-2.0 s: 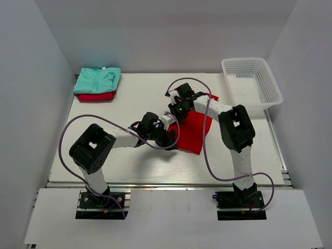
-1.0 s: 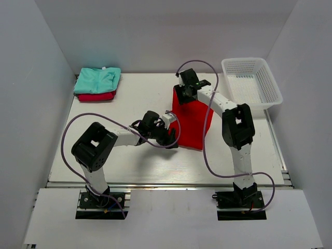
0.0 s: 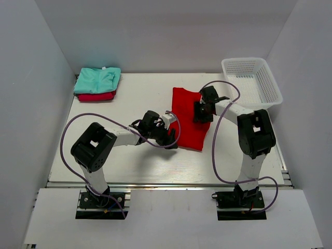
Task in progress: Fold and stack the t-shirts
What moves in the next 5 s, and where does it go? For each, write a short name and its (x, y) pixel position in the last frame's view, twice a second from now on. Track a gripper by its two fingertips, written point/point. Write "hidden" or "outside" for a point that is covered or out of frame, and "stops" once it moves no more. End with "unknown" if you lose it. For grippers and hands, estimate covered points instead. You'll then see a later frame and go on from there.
red t-shirt: (190, 119) (190, 119) (190, 119) (190, 119) (190, 119) (190, 119) (190, 121) (188, 126) (187, 131) (186, 131) (187, 126)
robot's left gripper: (171, 142)/(178, 147) (171, 142)/(177, 147) (172, 143)/(178, 148) (172, 140)/(180, 146) (160, 130)/(173, 135) (165, 142)/(169, 143) (166, 148)/(166, 148) (167, 151)/(167, 151) (169, 137)/(169, 137) (167, 122)/(167, 122) (168, 109)/(168, 109)
robot's right gripper: (194, 122)/(202, 122) (200, 122)/(200, 122) (207, 116)/(207, 116) (196, 112)/(210, 112) (199, 132)/(213, 134) (197, 144)/(204, 146) (203, 150)/(203, 150) (204, 153)/(204, 153) (207, 139)/(207, 139) (207, 127)/(207, 127) (208, 115)/(208, 115)

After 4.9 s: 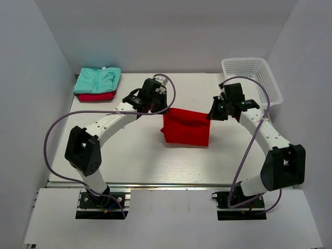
red t-shirt: (186, 127) (187, 120) (187, 118) (187, 118) (187, 118) (187, 118) (187, 118) (187, 119) (185, 118) stops
robot's left gripper: (168, 110)/(168, 110) (171, 101)/(171, 101) (164, 96)/(177, 96) (170, 103)/(180, 105) (169, 115)/(178, 116) (169, 119)/(178, 119) (178, 119)/(178, 119) (174, 125)/(174, 125) (161, 118)/(173, 119) (159, 112)/(172, 114) (159, 118)/(172, 120)
robot's right gripper: (208, 118)/(208, 118) (208, 107)/(208, 107) (201, 101)/(214, 104) (197, 101)/(208, 104) (193, 106)/(204, 110) (194, 108)/(205, 112) (194, 110)/(204, 113) (192, 116)/(202, 121) (192, 115)/(202, 120) (193, 109)/(203, 112) (193, 111)/(203, 114)

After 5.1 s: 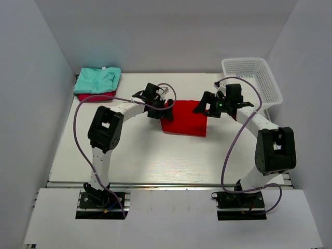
red t-shirt: (184, 118) (187, 118) (175, 111) (141, 87) (113, 70) (102, 74) (97, 78) (94, 79) stops
robot's left gripper: (160, 118)/(173, 120) (175, 117)/(175, 117) (168, 111)/(168, 111) (134, 84)/(134, 84) (104, 64)/(104, 64) (94, 66)/(94, 66) (83, 72)/(84, 72) (73, 69)/(88, 70) (94, 70)/(97, 69) (106, 82)/(106, 82) (97, 73)/(111, 71)
robot's right gripper: (193, 111)/(203, 114) (194, 119)/(204, 122) (202, 120)/(214, 121) (207, 118)/(221, 119) (206, 120)/(220, 122) (204, 118)/(218, 120) (202, 116)/(215, 118) (200, 114)/(212, 117) (198, 112)/(210, 115) (197, 115)/(208, 117) (198, 110)/(210, 111)

